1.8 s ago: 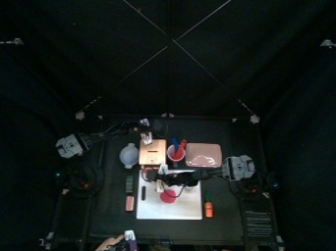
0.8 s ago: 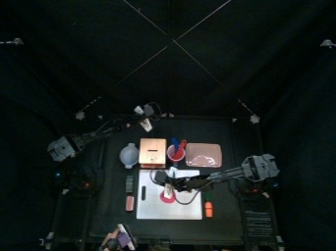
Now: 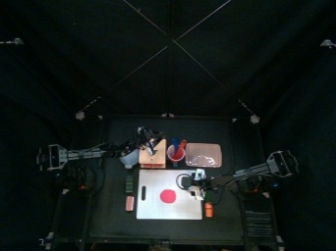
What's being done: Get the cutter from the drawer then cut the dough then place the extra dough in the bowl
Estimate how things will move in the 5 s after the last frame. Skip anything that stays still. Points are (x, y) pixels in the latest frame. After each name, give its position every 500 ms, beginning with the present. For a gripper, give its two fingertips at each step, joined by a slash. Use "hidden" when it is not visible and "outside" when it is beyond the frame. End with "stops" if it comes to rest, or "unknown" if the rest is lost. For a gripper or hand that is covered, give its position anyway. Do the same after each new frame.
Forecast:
small metal cookie cutter: (188, 187) (188, 187) (182, 187) (172, 192) (168, 194) stops
left gripper: (164, 134)/(162, 138) (158, 151)/(157, 156) (151, 163)/(152, 167) (148, 170)/(149, 172) (146, 171)/(146, 172) (145, 171)/(146, 173) (145, 172)/(146, 173) (146, 170)/(147, 173) (151, 175)/(152, 184) (160, 184)/(159, 197) (164, 188)/(162, 201)
right gripper: (187, 182)/(186, 192) (187, 184)/(187, 190) (182, 185)/(182, 190) (172, 189)/(171, 194) (168, 192)/(168, 197) (167, 192)/(167, 198) (167, 192)/(167, 198) (167, 191)/(167, 198) (168, 187)/(168, 196) (171, 187)/(171, 198) (171, 189)/(171, 199)

